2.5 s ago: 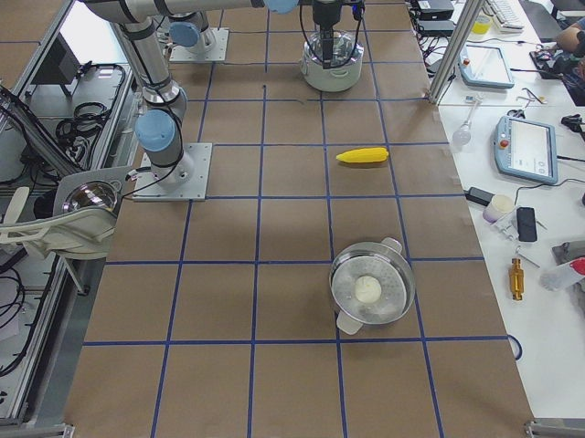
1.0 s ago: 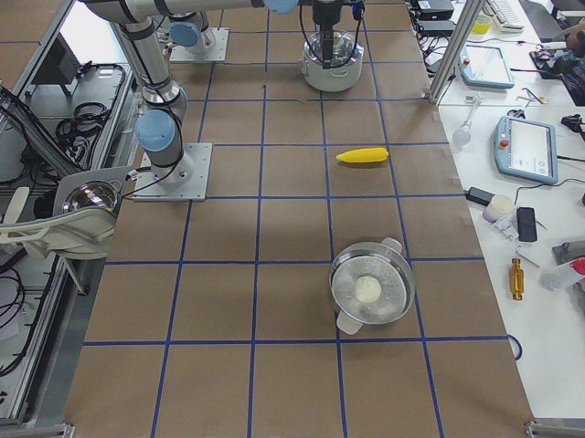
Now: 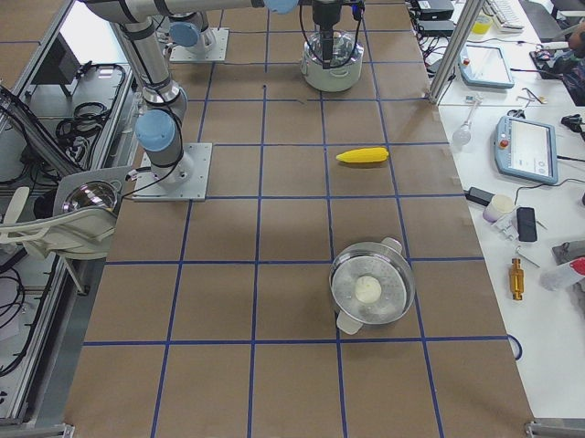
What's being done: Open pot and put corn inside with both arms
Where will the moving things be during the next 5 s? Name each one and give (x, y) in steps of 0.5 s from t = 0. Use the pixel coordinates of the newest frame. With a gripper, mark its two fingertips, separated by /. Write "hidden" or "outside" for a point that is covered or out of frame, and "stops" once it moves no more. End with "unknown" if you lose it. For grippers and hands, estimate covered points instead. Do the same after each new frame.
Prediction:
glass pot lid: (333, 47) (333, 47) (333, 47) (333, 47) (333, 47) (333, 47) (333, 47) (333, 47) (333, 41) (333, 29) (333, 19)
robot's left gripper: outside outside (338, 17)/(342, 28) (339, 29)/(342, 41) (338, 30)/(340, 42) (337, 33)/(338, 44) (335, 37)/(336, 46) (336, 37)/(336, 44) (337, 33)/(338, 40) (339, 18)/(340, 25) outside/(341, 4)

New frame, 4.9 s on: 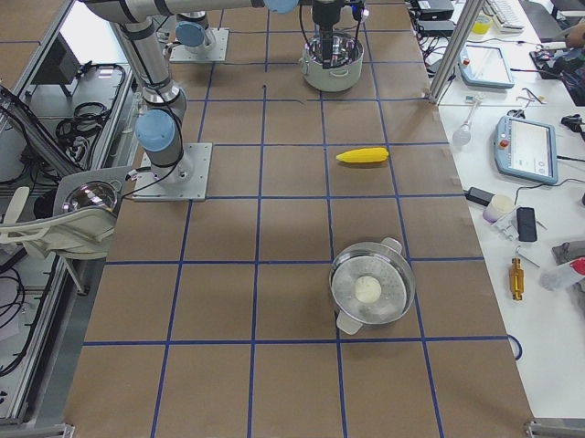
yellow corn cob: (363, 156) (363, 156) (363, 156) (363, 156) (363, 156) (363, 154) (364, 152) (364, 147) (361, 107) (357, 67) (349, 54)
glass pot lid: (334, 20) (328, 16) (324, 16) (322, 21) (321, 25) stops
robot's left gripper: (340, 1)/(341, 7) outside/(332, 3) (326, 15)/(325, 20) (323, 20)/(322, 25) (322, 21)/(322, 26) (322, 20)/(323, 25) (324, 18)/(325, 25) (325, 6)/(326, 15) outside outside outside
robot's right gripper: (325, 50)/(326, 68) (325, 52)/(326, 70) (334, 74)/(335, 91) (367, 115)/(371, 133) (369, 136)/(373, 153) (366, 147)/(370, 164) (364, 152)/(366, 161) (368, 145)/(369, 152) (370, 100)/(372, 106) (357, 56)/(358, 62) (342, 43)/(344, 49)

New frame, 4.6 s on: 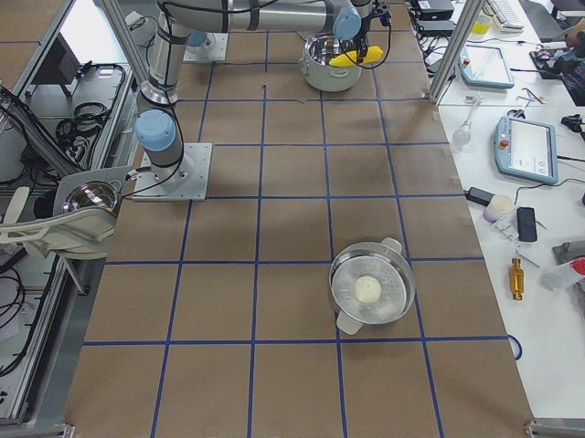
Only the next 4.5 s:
yellow corn cob: (356, 58) (346, 52) (336, 47) (332, 49) (332, 55) (331, 60) stops
robot's right gripper: (351, 51)/(353, 57) (340, 44)/(342, 49) (334, 46)/(336, 52) (337, 37)/(340, 52) (351, 34)/(354, 51) (347, 48)/(351, 67) (340, 55)/(344, 73) stops

